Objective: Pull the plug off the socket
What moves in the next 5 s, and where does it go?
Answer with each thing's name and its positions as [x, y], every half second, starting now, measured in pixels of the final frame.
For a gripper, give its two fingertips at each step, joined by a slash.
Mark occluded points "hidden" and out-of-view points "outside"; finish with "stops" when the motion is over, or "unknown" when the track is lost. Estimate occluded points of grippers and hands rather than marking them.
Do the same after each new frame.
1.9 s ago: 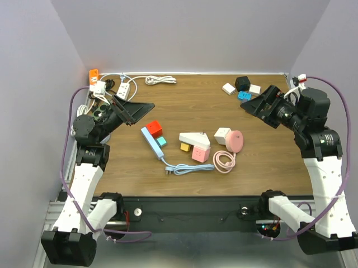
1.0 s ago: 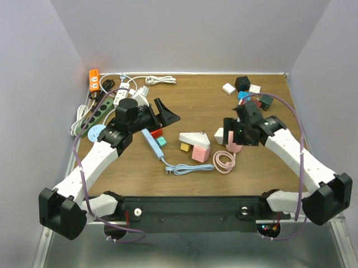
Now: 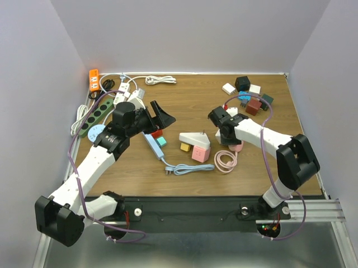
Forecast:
round pink socket with cord: [235, 142] [238, 140] [223, 142] [221, 136] stops
white cube plug: [224, 136] [232, 130] [223, 129] [226, 127] [229, 128] [230, 128] hidden [230, 128] hidden [230, 128] [230, 128]
white triangular socket: [196, 140] [196, 140] [191, 137] [189, 137] [189, 137] [189, 137] [189, 137] [191, 138] [192, 132] [188, 124] [182, 118]
pink cube plug: [201, 154] [201, 154] [187, 151] [183, 150] [183, 150] [183, 150] [183, 150] [186, 150] [186, 142] [184, 126] [184, 114]
small yellow plug: [185, 147] [185, 147] [180, 139] [178, 137] [177, 137] [177, 137] [177, 137] hidden [180, 128] [180, 113] [178, 103]
robot's left gripper: [162, 123]/[175, 119] [162, 127]/[174, 123] [163, 127]/[175, 123] [163, 129]/[175, 125] [163, 130]/[175, 126] [156, 124]/[170, 118] [143, 123]/[158, 116] [132, 131]/[147, 122] [129, 130]/[144, 122] stops
robot's right gripper: [229, 142]/[237, 142] [233, 140]/[239, 142] [220, 141]/[223, 145] [225, 136]/[228, 141] [232, 146]/[243, 154] [219, 137]/[234, 140] [178, 134]/[196, 129] [183, 138]/[194, 132] [188, 129]/[193, 128] [191, 114]/[195, 117] [186, 109]/[188, 112]

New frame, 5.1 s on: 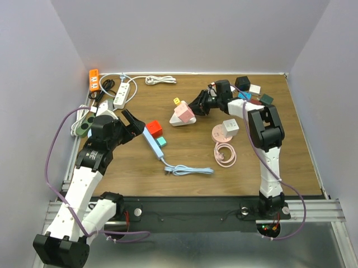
pink cube plug: [184, 112] [196, 116] stops
small yellow plug: [177, 102] [183, 106] stops
light blue power strip: [153, 143] [153, 143] [153, 143] [153, 143] [156, 142] [158, 139] [157, 131] [159, 127] [159, 126] [156, 128] [156, 128]
red cube plug: [154, 129] [154, 129] [154, 129] [154, 129] [159, 128] [163, 124] [161, 116] [162, 112] [162, 111] [150, 113] [150, 113]
small teal plug: [161, 142] [161, 142] [161, 142] [161, 142] [164, 140] [167, 137] [163, 128] [166, 125] [166, 123] [157, 125] [157, 125]
robot's left gripper: [128, 132]/[144, 123] [128, 132]/[143, 123] [130, 137]/[144, 129] [147, 143]/[161, 136] [154, 144]/[159, 141] [155, 141]/[160, 138] [154, 133]/[156, 131] [155, 130]/[158, 126] [155, 129]/[159, 126] [149, 134]/[153, 131] [142, 135]/[144, 133]
robot's right gripper: [186, 108]/[188, 112] [190, 101]/[197, 109] [217, 69]/[229, 79] [223, 95]/[239, 103] [225, 103]/[241, 111] [226, 108]/[242, 116] [227, 112]/[243, 119] [223, 115]/[240, 122] [221, 118]/[237, 123] stops

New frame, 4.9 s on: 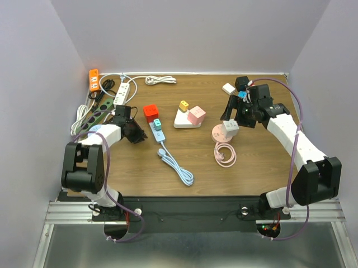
round pink socket with cord: [222, 134] [222, 134] [221, 134] [213, 144] [209, 147] [209, 147] [215, 146] stops
white cube plug: [230, 128] [230, 128] [230, 128] [222, 139] [219, 142] [219, 141] [223, 140] [223, 139] [244, 118] [267, 122] [270, 118]
robot's left gripper: [144, 138]/[147, 136] [147, 120]/[150, 119] [166, 129]/[168, 128] [193, 146]/[193, 146] [207, 147]/[207, 147] [208, 147]/[208, 147] [213, 144]/[213, 144] [214, 144]/[214, 144] [213, 144]/[213, 144] [207, 147]/[207, 147] [202, 152]/[202, 152]
robot's right gripper: [221, 118]/[238, 123] [226, 122]/[244, 124] [221, 127]/[234, 127] [214, 138]/[226, 137] [210, 142]/[222, 142] [209, 141]/[222, 141] [215, 138]/[228, 139] [214, 134]/[228, 135] [230, 122]/[244, 125] [261, 117]/[273, 124] [268, 113]/[278, 120]

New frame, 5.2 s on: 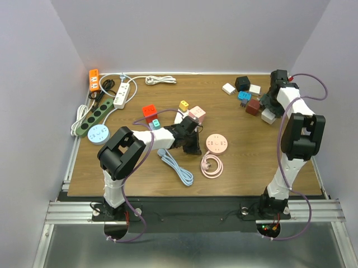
round pink socket with cord: [216, 144] [216, 144] [217, 144] [217, 144] [215, 135] [187, 68] [109, 84] [101, 99] [100, 101] hidden [100, 101]
white cube plug: [270, 115] [258, 125] stops
robot's left gripper: [201, 153]/[201, 153] [201, 147]/[207, 146] [201, 160]/[211, 163] [202, 155]/[210, 159] [203, 154]/[203, 154] [168, 78]/[170, 77] [103, 94]/[104, 93] [101, 111]/[102, 111] [91, 117]/[103, 109] [119, 104]/[132, 97] [133, 125]/[146, 120]
robot's right gripper: [267, 109]/[279, 117] [270, 95]/[286, 107] [263, 113]/[279, 125] [260, 113]/[277, 125] [261, 112]/[277, 124] [258, 112]/[275, 124] [252, 113]/[269, 124] [236, 116]/[253, 123] [226, 121]/[242, 126] [202, 116]/[220, 115] [192, 111]/[205, 103]

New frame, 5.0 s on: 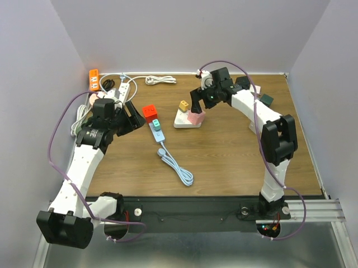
white triangular socket: [185, 120] [185, 120] [193, 127] [199, 136] [204, 145] [207, 149] [210, 149] [212, 149] [210, 152] [211, 151] [216, 152]
pink cube plug: [196, 116] [196, 116] [205, 125] [210, 135] [215, 145] [218, 150] [220, 148] [222, 147] [221, 153] [221, 153] [226, 151]
small yellow plug: [183, 106] [183, 106] [194, 112] [201, 121] [208, 130] hidden hidden hidden [215, 138] hidden hidden
robot's left gripper: [132, 126]/[146, 120] [133, 128]/[146, 122] [152, 129]/[163, 126] [189, 140]/[189, 140] [205, 149]/[205, 149] [211, 142]/[211, 142] [211, 143]/[211, 143] [211, 141]/[211, 141] [208, 145]/[208, 145] [210, 150]/[210, 150] [216, 144]/[216, 144]
robot's right gripper: [191, 111]/[204, 104] [188, 120]/[199, 113] [196, 125]/[206, 122] [208, 145]/[220, 145] [209, 148]/[220, 148] [208, 148]/[220, 148] [212, 145]/[224, 146] [215, 144]/[228, 145] [213, 152]/[226, 153] [212, 151]/[225, 152] [218, 146]/[231, 146]

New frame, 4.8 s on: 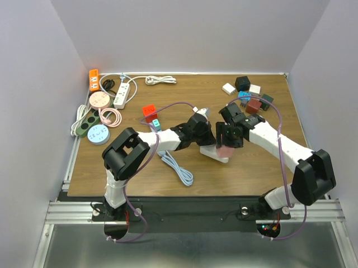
white triangular socket: [215, 151] [217, 153] [212, 151] [216, 148] [218, 146] [215, 145] [216, 142] stops
pink cube plug: [225, 149] [227, 153] [221, 152] [224, 143] [230, 128] [259, 128] [259, 138] [257, 137] [252, 151] stops
small yellow plug: hidden hidden [214, 135] hidden [224, 132] [217, 135] [223, 130] stops
robot's left gripper: [215, 145]/[215, 145] [217, 144]/[217, 144] [208, 151]/[208, 151] [213, 151]/[213, 151] [216, 150]/[216, 150] [201, 155]/[201, 155] [198, 150]/[198, 150] [206, 143]/[206, 143] [208, 137]/[208, 137] [208, 137]/[208, 137] [207, 133]/[207, 133]
robot's right gripper: [216, 146]/[229, 146] [218, 150]/[231, 150] [213, 149]/[225, 150] [216, 147]/[229, 148] [219, 120]/[233, 123] [261, 120]/[273, 127] [255, 136]/[268, 142] [253, 133]/[265, 139] [244, 118]/[261, 126] [223, 124]/[236, 129] [219, 127]/[225, 129]

